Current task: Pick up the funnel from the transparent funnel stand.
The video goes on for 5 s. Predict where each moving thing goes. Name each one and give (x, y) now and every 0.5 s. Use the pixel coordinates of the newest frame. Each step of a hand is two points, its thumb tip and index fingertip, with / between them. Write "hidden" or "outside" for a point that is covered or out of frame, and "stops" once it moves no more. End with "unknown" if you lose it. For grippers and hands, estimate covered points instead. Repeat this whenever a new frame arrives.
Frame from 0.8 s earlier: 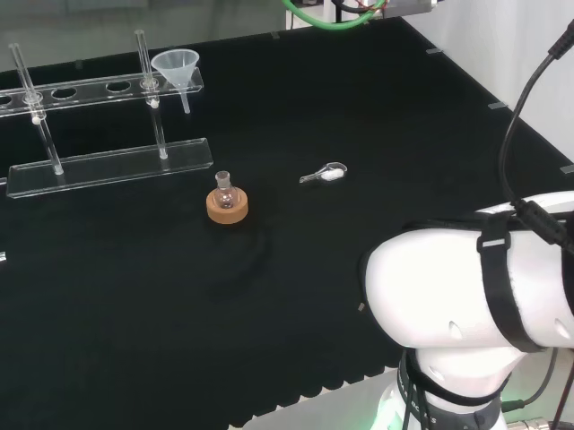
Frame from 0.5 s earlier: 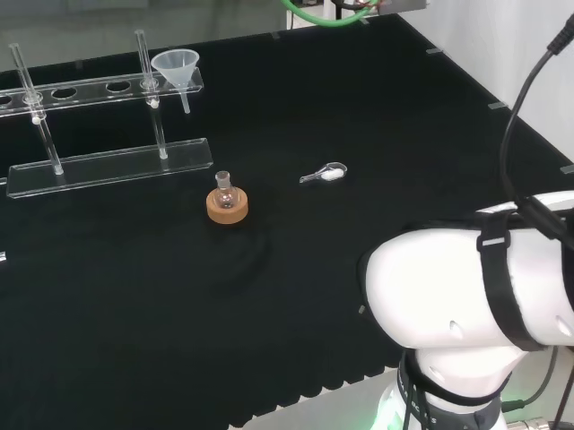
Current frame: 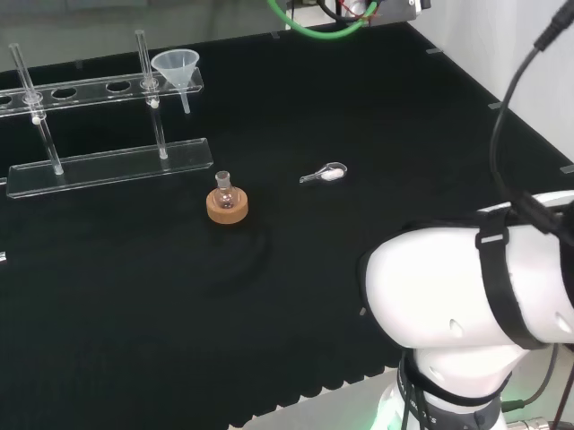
robot hand: outside outside outside (213, 15)/(291, 77) (201, 15)/(277, 71) (186, 14)/(260, 64) (169, 16)/(241, 62) (155, 30)/(227, 69) (151, 39)/(222, 71) (151, 50)/(217, 72) (151, 60)/(212, 74)

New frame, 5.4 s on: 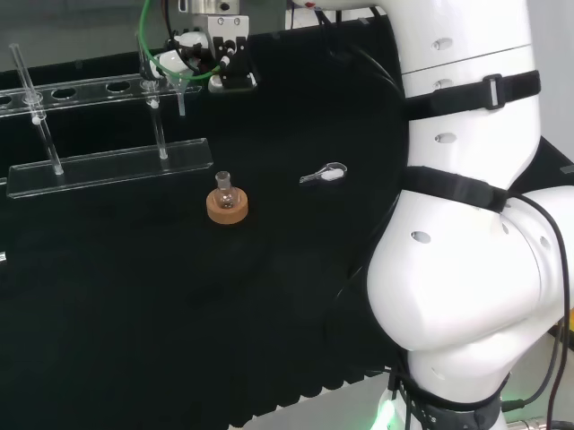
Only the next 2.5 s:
translucent plastic funnel: (177, 74) (177, 79) (173, 85) (176, 59) (178, 33) (180, 13)
robot hand: (149, 69)/(205, 77) (145, 79)/(201, 84) (143, 90)/(196, 92) (147, 65)/(200, 64) (151, 40)/(203, 35) (153, 20)/(205, 13)

